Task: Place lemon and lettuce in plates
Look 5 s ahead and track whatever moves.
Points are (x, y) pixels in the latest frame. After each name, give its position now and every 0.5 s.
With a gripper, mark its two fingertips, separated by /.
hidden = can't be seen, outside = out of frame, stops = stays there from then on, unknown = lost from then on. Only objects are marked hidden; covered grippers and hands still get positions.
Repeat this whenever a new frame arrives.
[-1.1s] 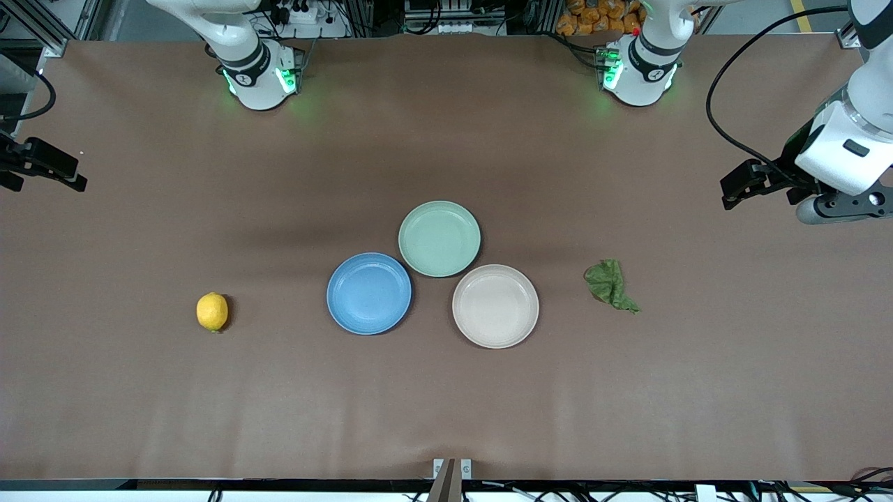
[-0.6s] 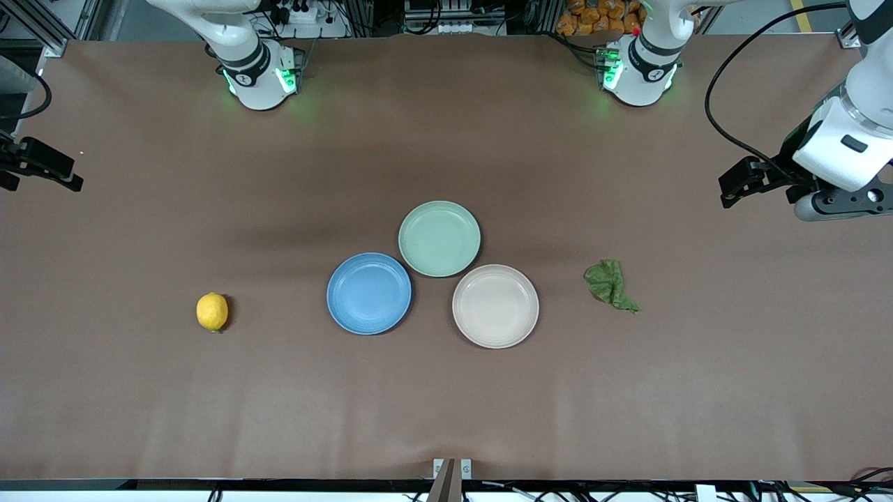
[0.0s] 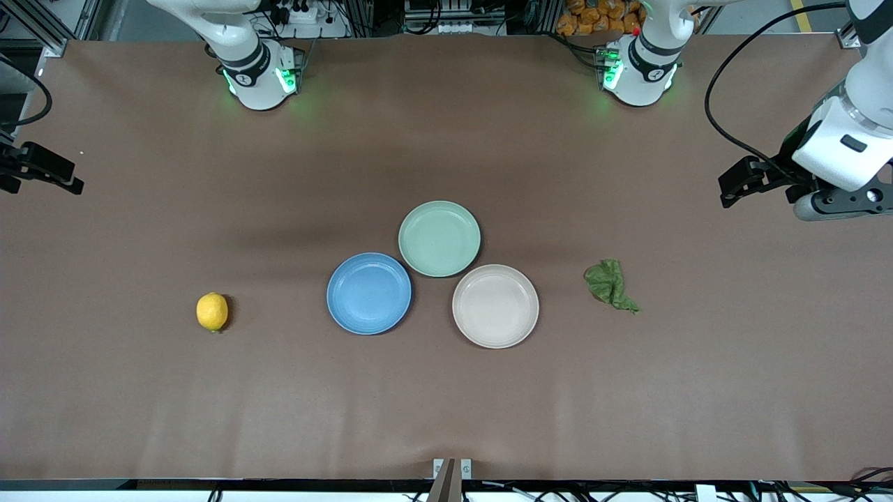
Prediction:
yellow lemon: (212, 311) (212, 311) (212, 311) (212, 311) (212, 311) (212, 311) (213, 311) (214, 312) (222, 311) (245, 306) (268, 301)
green lettuce leaf: (610, 284) (610, 284) (610, 284) (610, 284) (610, 284) (612, 285) (600, 290) (582, 295) (562, 297) (536, 291) (510, 285)
robot's left gripper: (725, 203)/(785, 198) (670, 232)/(723, 231) (633, 255)/(677, 255) (618, 273)/(657, 271) (602, 283)/(638, 279) (603, 280)/(625, 278) (613, 282)/(614, 282) (589, 282)/(590, 282) (552, 280)/(552, 280) (506, 267)/(507, 267) (492, 271)/(505, 267)
robot's right gripper: (22, 188)/(80, 189) (39, 198)/(95, 199) (95, 242)/(143, 242) (140, 270)/(182, 270) (169, 294)/(207, 295) (180, 305)/(216, 305) (185, 306)/(221, 306) (196, 307)/(223, 307) (207, 306)/(229, 306) (208, 303)/(231, 304) (249, 296)/(272, 301)

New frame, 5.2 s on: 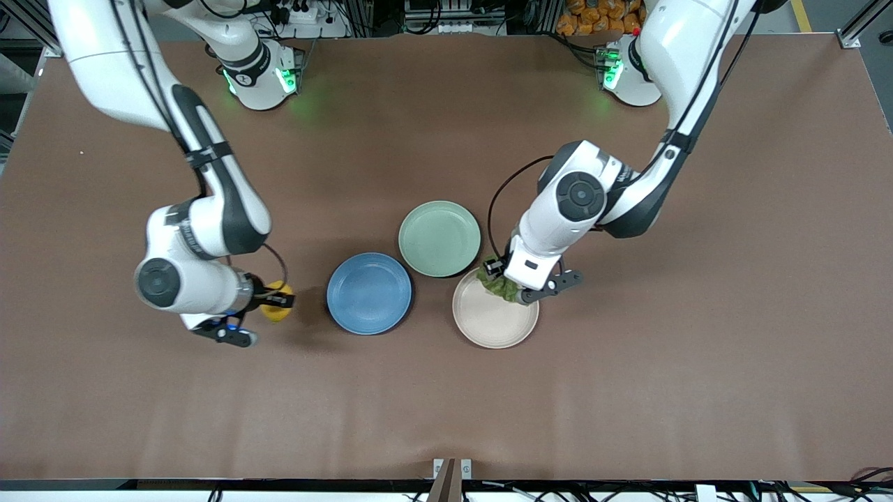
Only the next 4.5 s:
yellow lemon: (276, 300) (330, 287) (354, 283) stops
robot's left gripper: (494, 276)/(514, 268) (529, 270)/(568, 253) (599, 250)/(644, 236) (645, 226)/(694, 213) (683, 204)/(738, 196) (692, 190)/(749, 183) (703, 190)/(759, 183) (707, 190)/(764, 182) (720, 190)/(778, 185) (727, 192)/(785, 187)
robot's right gripper: (268, 293)/(291, 299) (327, 272)/(349, 281) (345, 269)/(368, 280) (337, 271)/(371, 286) (268, 300)/(304, 311) (194, 307)/(233, 314) (194, 274)/(233, 279) (174, 250)/(216, 255) (115, 218)/(165, 223) (89, 193)/(144, 195)

